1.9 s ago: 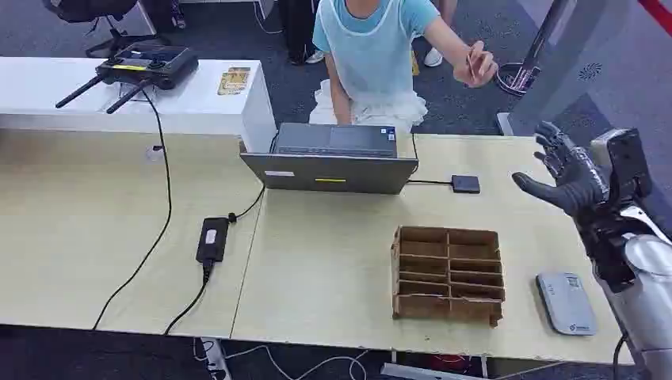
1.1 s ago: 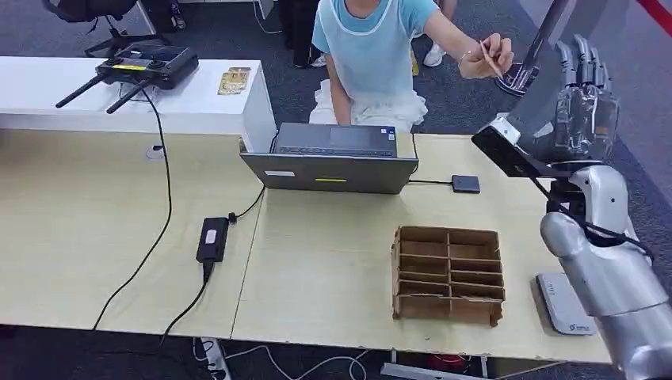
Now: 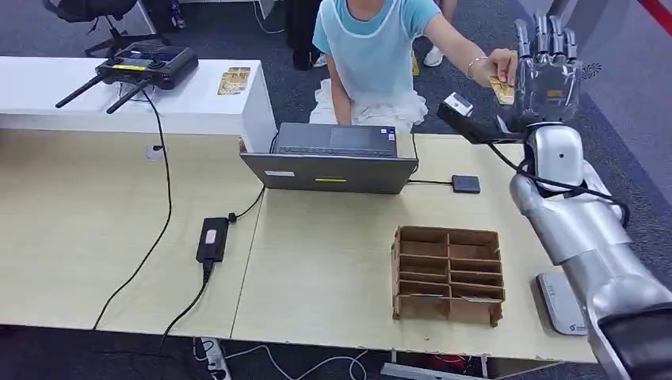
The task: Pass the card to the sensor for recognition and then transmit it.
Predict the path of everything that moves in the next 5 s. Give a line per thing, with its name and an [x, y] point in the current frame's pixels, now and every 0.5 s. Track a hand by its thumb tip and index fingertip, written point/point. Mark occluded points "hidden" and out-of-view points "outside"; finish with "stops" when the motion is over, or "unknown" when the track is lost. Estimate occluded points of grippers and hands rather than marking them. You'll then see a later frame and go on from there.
gold card: [502, 90] [505, 84] [509, 79] [531, 96] [562, 118] [594, 167] [609, 206] [598, 241] [573, 269] [570, 284] [568, 294]
right black robot hand: [502, 109]/[520, 21] [505, 92]/[510, 55] [508, 84]/[510, 71] [528, 101]/[532, 85] [573, 115]/[574, 106] [614, 164]/[615, 154] [629, 203]/[630, 193] [615, 236]/[616, 226] [587, 262]/[586, 251] [580, 277]/[579, 266] [575, 285]/[574, 275]
human hand on the left: [499, 79]/[512, 81] [502, 83]/[509, 77] [502, 81]/[514, 66] [466, 129]/[472, 115] [434, 154]/[440, 155] [428, 158]/[436, 164] stops

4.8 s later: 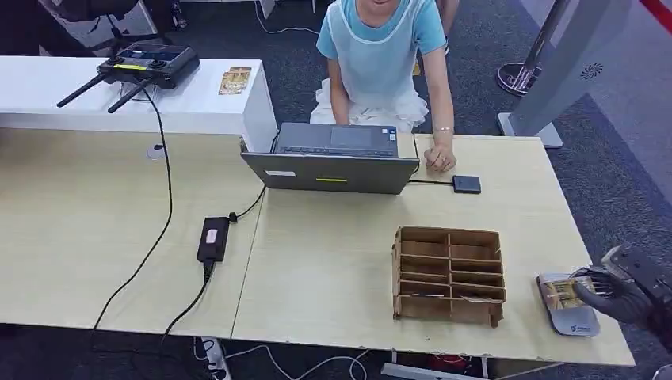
gold card: [568, 294] [568, 293] [568, 292] [568, 291] [567, 290] [563, 282] [557, 248] [547, 163] [493, 121] [439, 79] [431, 84]
right black robot hand: [575, 286]/[574, 275] [575, 285]/[575, 275] [575, 284]/[575, 274] [575, 283]/[575, 274] [576, 281]/[575, 273] [571, 274]/[570, 266] [567, 242]/[565, 233] [560, 154]/[556, 144] [500, 118]/[499, 103] [441, 82]/[442, 63] [433, 87]/[434, 67]
human hand on the left: [427, 160]/[435, 165] [427, 160]/[435, 165] [427, 160]/[435, 165] [427, 160]/[435, 165] [427, 160]/[435, 165] [427, 160]/[435, 165] [428, 160]/[435, 165] [428, 160]/[436, 165] [428, 158]/[436, 162] [428, 156]/[436, 160] [427, 99]/[436, 102]

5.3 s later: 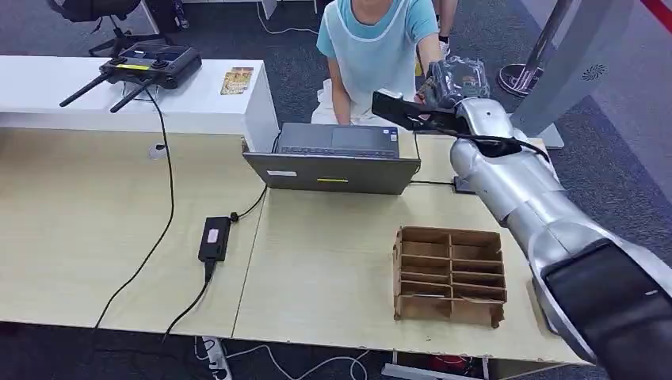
gold card: [428, 88] [434, 89] [432, 84] [439, 93] [456, 126] [452, 141] [449, 153] stops
right black robot hand: [429, 90]/[430, 69] [425, 94]/[439, 29] [437, 105]/[473, 50] [467, 133]/[508, 92] [524, 190]/[543, 167] [548, 230]/[568, 209] [555, 267]/[590, 244] [506, 288]/[592, 250] [500, 296]/[561, 248] [500, 298]/[548, 244] [500, 299]/[535, 241]
human hand on the left: [422, 93]/[430, 99] [432, 91]/[441, 96] [435, 88]/[437, 95] [444, 98]/[444, 107] [458, 129]/[468, 140] [449, 144]/[465, 156] [440, 157]/[460, 169] [436, 157]/[452, 168] stops

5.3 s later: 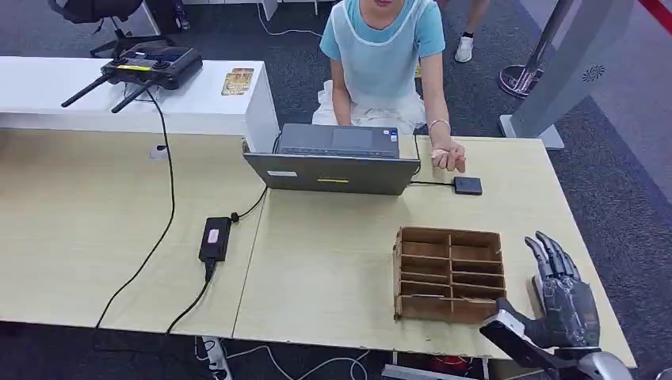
right black robot hand: [500, 300]/[527, 238] [509, 297]/[533, 235] [512, 271]/[532, 210] [511, 233]/[524, 174] [524, 252]/[547, 191] [514, 277]/[531, 213] [505, 301]/[515, 235] [497, 321]/[502, 253] [495, 328]/[497, 262] [493, 330]/[494, 266] [489, 336]/[489, 274]

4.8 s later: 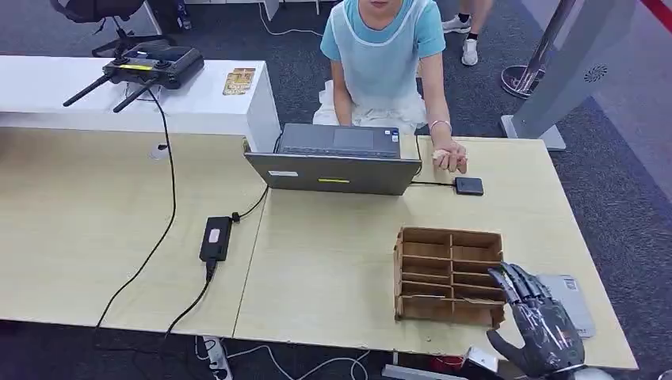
right black robot hand: [490, 333]/[490, 270] [486, 340]/[486, 279] [484, 338]/[485, 286] [484, 333]/[487, 282] [485, 328]/[489, 279] [486, 328]/[490, 280] [488, 332]/[490, 286] [488, 333]/[490, 284] [488, 335]/[492, 287] stops

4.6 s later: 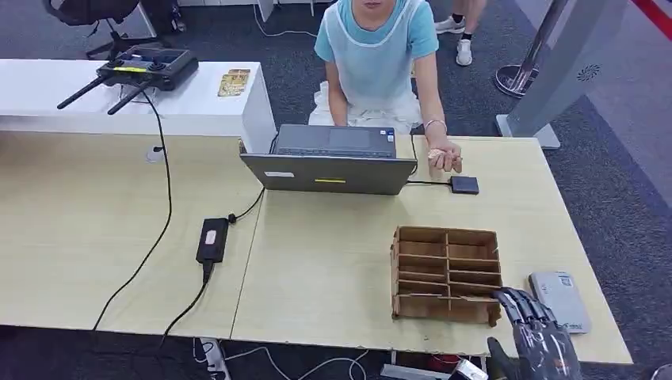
right black robot hand: [490, 340]/[495, 293] [490, 341]/[497, 286] [488, 344]/[498, 282] [486, 346]/[498, 282] [476, 342]/[489, 274] [475, 321]/[504, 250] [511, 283]/[574, 219] [516, 292]/[576, 228] [509, 330]/[531, 268] [498, 328]/[506, 265] [488, 321]/[484, 257]

